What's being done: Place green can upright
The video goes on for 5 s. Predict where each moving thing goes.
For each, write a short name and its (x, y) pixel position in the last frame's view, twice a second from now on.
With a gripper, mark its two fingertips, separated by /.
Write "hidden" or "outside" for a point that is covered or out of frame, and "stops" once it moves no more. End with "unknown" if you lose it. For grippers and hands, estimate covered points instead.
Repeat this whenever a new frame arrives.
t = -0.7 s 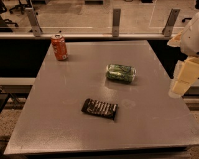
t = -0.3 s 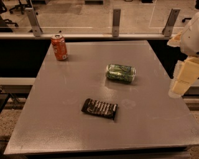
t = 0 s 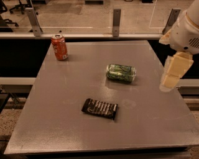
green can: (121, 73) (121, 73) (121, 73) (121, 73) (121, 73) (121, 73) (121, 73) (122, 72) (121, 67) (120, 61) (116, 57)
robot gripper: (165, 89)/(164, 78) (148, 84)/(147, 73) (136, 81)/(135, 70) (127, 81)/(126, 69) (120, 84)/(120, 70) (118, 86)/(118, 70) (115, 85)/(116, 72) (115, 80)/(117, 69) (115, 73)/(116, 63) (113, 66)/(113, 56) (109, 62)/(110, 52)

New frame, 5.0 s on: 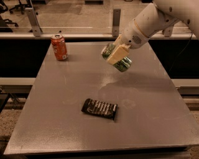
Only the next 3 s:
green can: (116, 57) (115, 56) (113, 57) (113, 58) (112, 60) (112, 62) (111, 64)
robot gripper: (109, 62)/(110, 52) (107, 59)/(108, 50) (106, 59)/(108, 51) (105, 60)/(108, 52) (105, 62)/(108, 53) (105, 63)/(108, 55) (105, 65)/(109, 57)

